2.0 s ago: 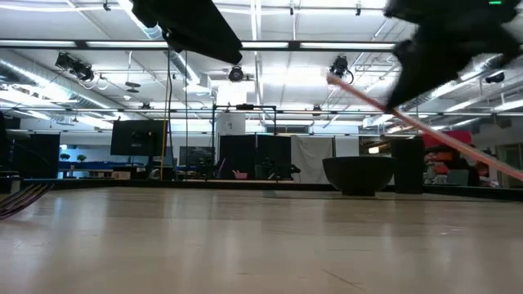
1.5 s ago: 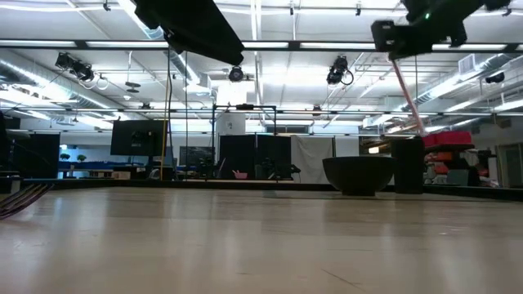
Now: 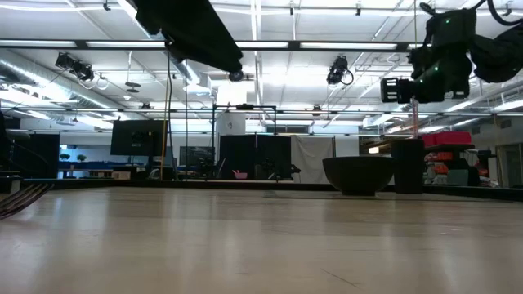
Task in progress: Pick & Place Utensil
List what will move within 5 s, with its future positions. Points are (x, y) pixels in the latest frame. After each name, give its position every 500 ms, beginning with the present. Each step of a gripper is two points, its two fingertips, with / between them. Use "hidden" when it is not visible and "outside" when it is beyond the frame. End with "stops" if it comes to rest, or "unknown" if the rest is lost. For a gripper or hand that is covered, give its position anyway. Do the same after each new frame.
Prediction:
pink straw: (416, 135) (402, 138) stops
metal spoon: hidden hidden hidden hidden hidden hidden hidden (16, 167) (188, 121) (233, 91) (270, 66)
robot's left gripper: (240, 68)/(240, 58) (150, 57)/(148, 39) outside outside outside outside outside outside (205, 113)/(207, 113) (274, 60)/(276, 59) (274, 52)/(276, 51)
robot's right gripper: (399, 97)/(413, 97) (367, 54)/(389, 51) (351, 29)/(369, 31) (347, 32)/(364, 33) (346, 32)/(363, 35) (346, 30)/(362, 34) (338, 18)/(350, 24) (311, 42)/(315, 42) (278, 68)/(284, 73) (259, 95)/(276, 109) (262, 99)/(271, 107)

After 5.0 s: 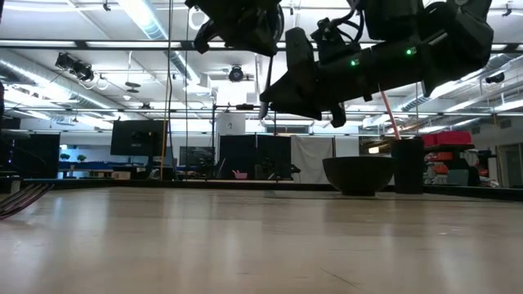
metal spoon: (270, 66) (273, 61) (280, 61) (327, 81) (346, 111) (352, 135) (348, 138) (346, 142) (346, 144) stops
robot's left gripper: (274, 52)/(276, 51) (276, 47)/(278, 47) (270, 43)/(278, 39) (229, 30)/(242, 26) (235, 53)/(245, 52) (230, 45)/(239, 43) stops
robot's right gripper: (262, 99)/(271, 107) (261, 101)/(264, 104) (259, 100)/(259, 100) (313, 86)/(313, 86) (331, 119)/(331, 119) (332, 126)/(332, 126) (328, 124)/(328, 125) (327, 122)/(327, 124) (325, 122)/(326, 124) (326, 125)/(326, 127) (328, 128)/(328, 129)

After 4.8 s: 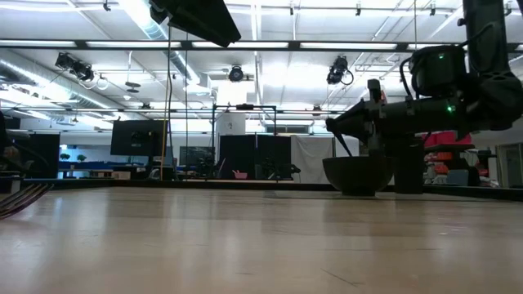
robot's left gripper: (229, 44)/(239, 41) (232, 42)/(242, 38) (235, 44)/(244, 37) (235, 48)/(242, 37) (240, 43)/(248, 31) stops
robot's right gripper: (327, 127)/(327, 129) (328, 128)/(328, 130) (328, 128)/(328, 129) (323, 120)/(323, 122) (319, 124)/(319, 126) (319, 132)/(319, 133) (320, 131)/(320, 132) (326, 128)/(325, 130) (330, 139)/(330, 141) stops

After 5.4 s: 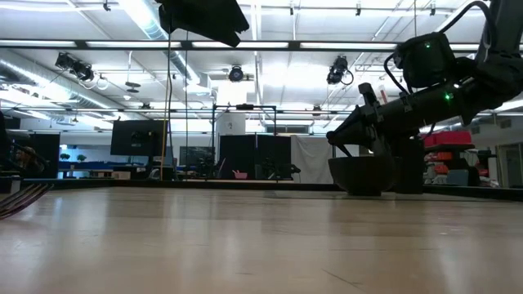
robot's left gripper: (240, 43)/(248, 31) (240, 43)/(248, 31) (240, 43)/(248, 31) (240, 43)/(248, 31) (240, 43)/(248, 31) (240, 43)/(248, 31) (240, 43)/(248, 31) (240, 43)/(248, 31) (240, 43)/(248, 31) (265, 10)/outside outside
robot's right gripper: (329, 140)/(329, 142) (329, 140)/(329, 142) (329, 142)/(329, 144) (329, 142)/(330, 144) (328, 135)/(328, 143) (325, 125)/(325, 134) (321, 89)/(319, 97) outside/(284, 13) (261, 19)/(265, 32) (260, 20)/(264, 30) (268, 45)/(270, 51)

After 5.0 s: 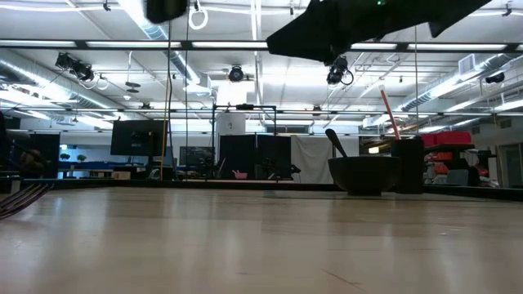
iridescent fork: (15, 205) (15, 205) (15, 205) (15, 205) (17, 208) (69, 203) (190, 179) (248, 148) (269, 124) (287, 107) (295, 98)
robot's left gripper: outside outside outside outside outside (84, 209)/(84, 210) (242, 181)/(242, 181) (263, 143)/(264, 143) (290, 104)/(291, 104) (302, 88)/(303, 88) (308, 82)/(309, 82)
robot's right gripper: (268, 45)/(270, 51) (271, 45)/(275, 49) (271, 46)/(275, 51) (271, 46)/(275, 51) (273, 44)/(276, 49) outside (353, 74)/(346, 78) (347, 98)/(348, 111) (318, 55)/(324, 77) (309, 71)/(319, 84) (313, 72)/(313, 73)

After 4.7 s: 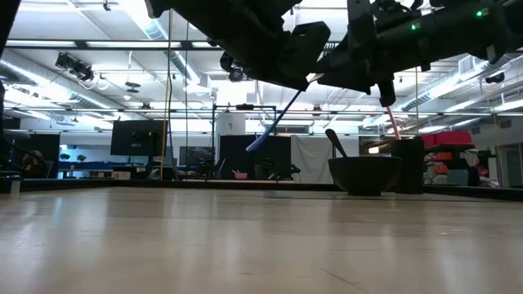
iridescent fork: (293, 100) (296, 96) (340, 86) (333, 73) (326, 61) (319, 46) (311, 30) (304, 14) hidden hidden hidden
robot's left gripper: (304, 85)/(305, 85) (306, 78)/(309, 78) (301, 63)/(316, 54) (330, 44)/(342, 28) (337, 33)/(343, 24) (339, 29)/(340, 28) (340, 20)/(340, 20) outside (303, 11)/(304, 11) (306, 4)/(306, 3) (306, 5)/(306, 2)
robot's right gripper: (311, 71)/(317, 80) (311, 69)/(311, 69) (329, 48)/(329, 48) (321, 18)/(321, 19) (316, 11)/(316, 11) (314, 13)/(314, 13) outside (363, 35)/(350, 39) (325, 40)/(319, 4) (284, 38)/outside (276, 29)/(275, 16)

